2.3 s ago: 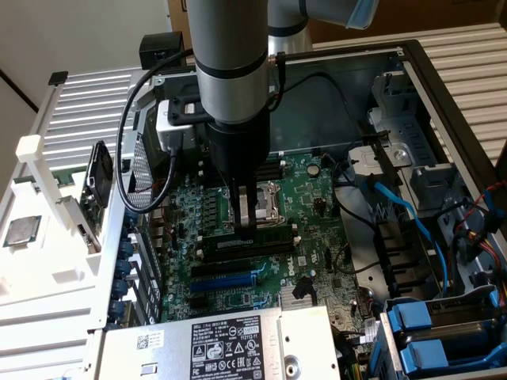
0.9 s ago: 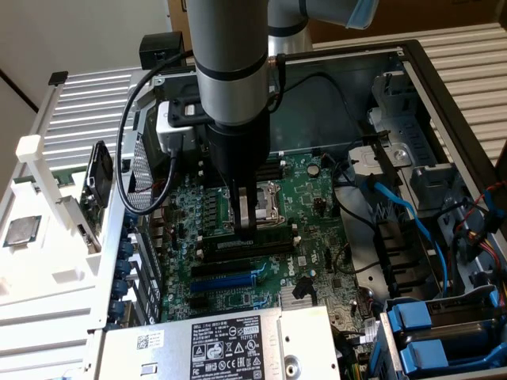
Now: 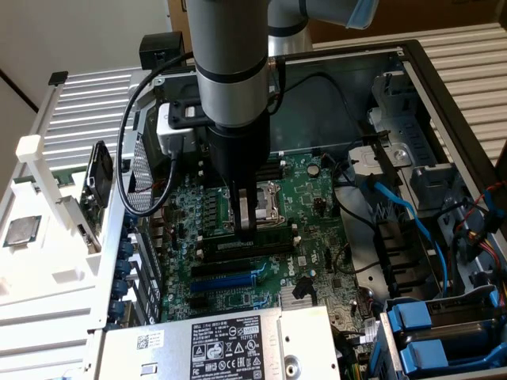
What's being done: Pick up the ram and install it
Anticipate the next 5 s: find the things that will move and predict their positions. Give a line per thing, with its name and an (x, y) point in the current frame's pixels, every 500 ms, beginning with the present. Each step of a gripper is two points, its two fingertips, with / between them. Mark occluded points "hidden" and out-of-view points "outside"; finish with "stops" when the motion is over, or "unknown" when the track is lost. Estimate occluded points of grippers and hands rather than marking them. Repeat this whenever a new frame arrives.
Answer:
black robot gripper: (246, 241)/(246, 237) (246, 242)/(246, 238) (246, 243)/(246, 239) (246, 244)/(246, 240) (247, 247)/(246, 236) (247, 247)/(246, 233) (247, 245)/(246, 231) stops

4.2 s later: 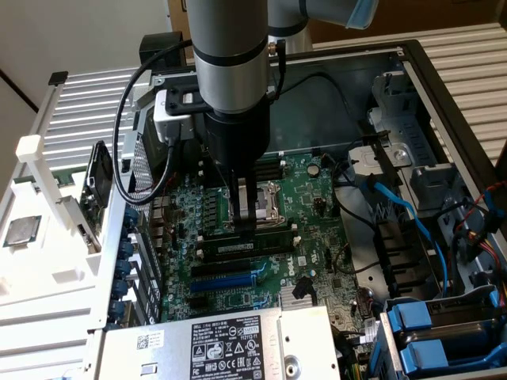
black robot gripper: (246, 238)/(246, 224) (246, 236)/(246, 226) (246, 234)/(246, 228) (246, 233)/(246, 229) (246, 232)/(246, 229) (247, 232)/(247, 229) (248, 233)/(248, 230) (248, 233)/(248, 230) stops

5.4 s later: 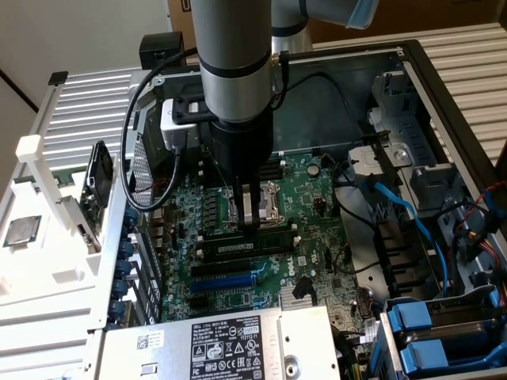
black robot gripper: (250, 237)/(250, 234) (250, 237)/(250, 233) (250, 236)/(250, 233) (250, 235)/(250, 232) (250, 234)/(250, 231) (250, 232)/(250, 229) (250, 229)/(250, 226) (249, 227)/(249, 224) stops

